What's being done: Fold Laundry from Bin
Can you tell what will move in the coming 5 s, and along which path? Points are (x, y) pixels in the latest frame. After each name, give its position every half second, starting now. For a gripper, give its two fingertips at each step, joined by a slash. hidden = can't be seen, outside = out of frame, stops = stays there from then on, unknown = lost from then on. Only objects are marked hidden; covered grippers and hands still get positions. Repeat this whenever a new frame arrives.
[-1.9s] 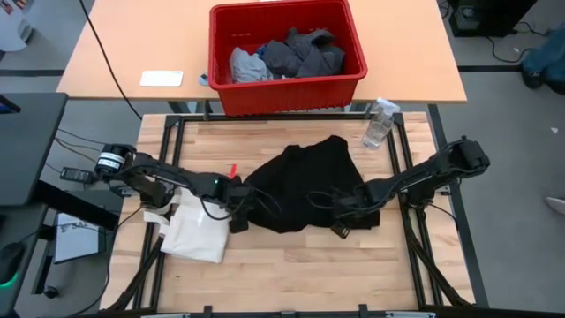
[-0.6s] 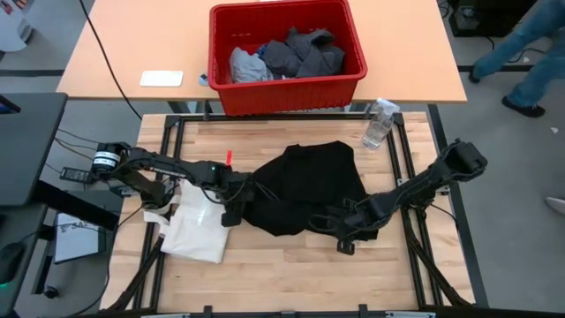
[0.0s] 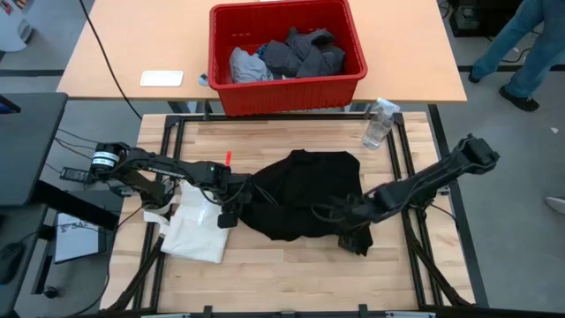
black t-shirt: (306, 197) (306, 186) (311, 189) (313, 190) (313, 190) (313, 190) (313, 190) (312, 191) (305, 204) (290, 201) (281, 190)
robot's left gripper: (236, 210)/(236, 210) (237, 210)/(237, 210) (238, 211)/(238, 211) (257, 228)/(257, 229) (273, 231)/(270, 239) (281, 225)/(278, 233) (280, 228)/(277, 235) (274, 229)/(274, 229) (258, 210)/(258, 210) (262, 165)/(262, 165) (257, 116)/(257, 116)
robot's right gripper: (335, 229)/(336, 229) (366, 190)/(367, 190) (375, 215)/(378, 208) (352, 232)/(354, 225) (346, 250)/(349, 245) (349, 258)/(353, 254) (351, 257)/(355, 252) (355, 245)/(358, 240) (341, 243)/(343, 237) (313, 226)/(314, 220) (290, 217)/(290, 210)

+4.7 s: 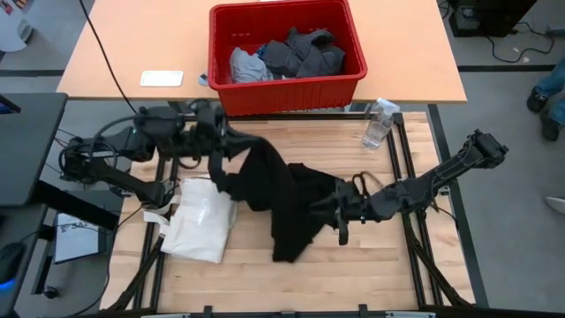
black t-shirt: (282, 193) (280, 188) (277, 183) (275, 179) (275, 179) (276, 179) (278, 180) (284, 182) (288, 184) stops
robot's left gripper: (260, 140)/(260, 140) (257, 112)/(257, 112) (258, 121)/(258, 121) (258, 123)/(258, 123) (260, 118)/(260, 118) (262, 118)/(262, 118) (258, 140)/(258, 140) (256, 137)/(256, 137) (250, 147)/(250, 147) (245, 155)/(245, 155) (242, 157)/(242, 157)
robot's right gripper: (307, 214)/(307, 207) (285, 220)/(286, 215) (282, 211)/(283, 206) (274, 191)/(276, 180) (273, 193)/(273, 186) (280, 205)/(280, 205) (367, 171)/(367, 171) (350, 167)/(355, 161) (288, 199)/(290, 189) (272, 225)/(272, 214) (260, 221)/(260, 211)

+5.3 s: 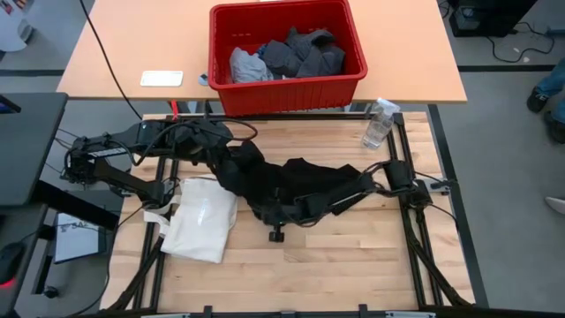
black t-shirt: (289, 185) (285, 184) (288, 191) (291, 198) (293, 204) (293, 204) (293, 204) (293, 204) (293, 204) (295, 198) (298, 190)
robot's left gripper: (241, 158)/(241, 158) (222, 165)/(222, 165) (215, 188)/(215, 188) (214, 219)/(214, 219) (231, 195)/(231, 195) (233, 194)/(233, 194) (232, 194)/(232, 194) (231, 192)/(232, 193) (227, 197)/(227, 199) (224, 200)/(224, 200) (222, 186)/(222, 186)
robot's right gripper: (263, 214)/(263, 213) (308, 183)/(308, 183) (378, 160)/(378, 160) (372, 199)/(372, 199) (357, 195)/(360, 192) (342, 200)/(344, 192) (347, 203)/(351, 197) (331, 251)/(330, 242) (326, 250)/(326, 240) (332, 239)/(332, 238) (355, 196)/(355, 196)

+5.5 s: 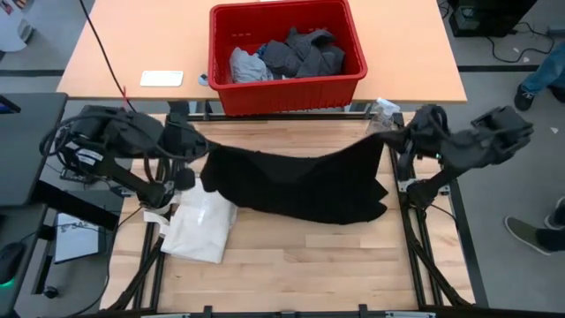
black t-shirt: (300, 183) (304, 136) (301, 93) (296, 92) (292, 136) (278, 174) (281, 203) (282, 191) (280, 178) (281, 175) (282, 172)
robot's left gripper: (221, 147)/(221, 147) (220, 87)/(220, 87) (203, 17)/(203, 17) (179, 49)/(179, 49) (214, 159)/(214, 159) (212, 228)/(212, 228) (197, 283)/(197, 283) (210, 217)/(210, 218) (222, 150)/(223, 150) (225, 128)/(228, 132) (212, 132)/(218, 141)
robot's right gripper: (375, 135)/(375, 134) (403, 65)/(403, 65) (434, 5)/(434, 5) (436, 22)/(436, 22) (404, 87)/(404, 87) (358, 186)/(358, 186) (371, 274)/(371, 274) (365, 202)/(365, 202) (349, 141)/(349, 141) (343, 125)/(344, 124) (336, 138)/(341, 134)

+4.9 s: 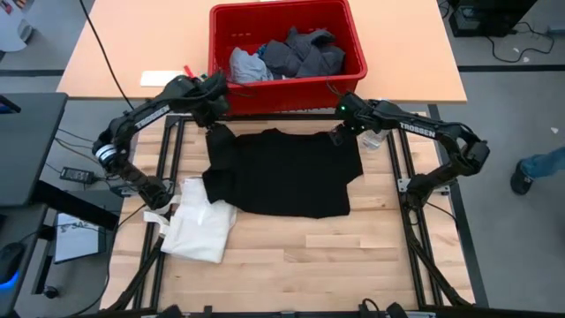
black t-shirt: (282, 172) (282, 172) (282, 172) (282, 172) (282, 172) (282, 172) (288, 174) (306, 177) (312, 166) (299, 141) (286, 171)
robot's left gripper: (210, 127)/(217, 136) (212, 172)/(215, 181) (210, 189)/(213, 200) (210, 195)/(211, 200) (210, 188)/(210, 188) (206, 186)/(206, 186) (196, 178)/(196, 178) (200, 179)/(200, 179) (201, 147)/(201, 147) (190, 117)/(190, 117) (195, 200)/(195, 200)
robot's right gripper: (338, 133)/(344, 130) (334, 160)/(338, 156) (335, 185)/(339, 181) (337, 195)/(341, 190) (344, 213)/(345, 207) (340, 213)/(342, 203) (356, 193)/(357, 193) (402, 148)/(402, 147) (410, 121)/(410, 121) (416, 112)/(416, 112) (385, 198)/(385, 198)

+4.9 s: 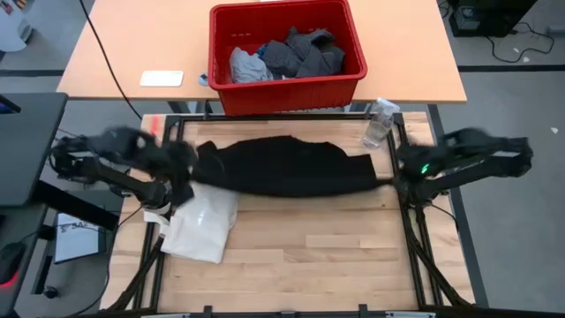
black t-shirt: (286, 168) (287, 185) (289, 202) (290, 219) stops
robot's left gripper: (194, 183)/(194, 183) (197, 245)/(198, 245) (199, 251)/(202, 259) (213, 204)/(216, 215) (223, 179)/(224, 189) (227, 188)/(226, 197) (225, 193)/(225, 197) (234, 187)/(234, 187) (232, 183)/(232, 183) (223, 183)/(223, 183) (227, 181)/(227, 181)
robot's right gripper: (390, 184)/(390, 184) (377, 251)/(377, 251) (385, 279)/(388, 274) (368, 242)/(373, 236) (346, 203)/(350, 196) (342, 188)/(347, 181) (347, 191)/(351, 185) (345, 193)/(347, 188) (348, 196)/(348, 196) (354, 182)/(354, 182) (354, 195)/(361, 189)

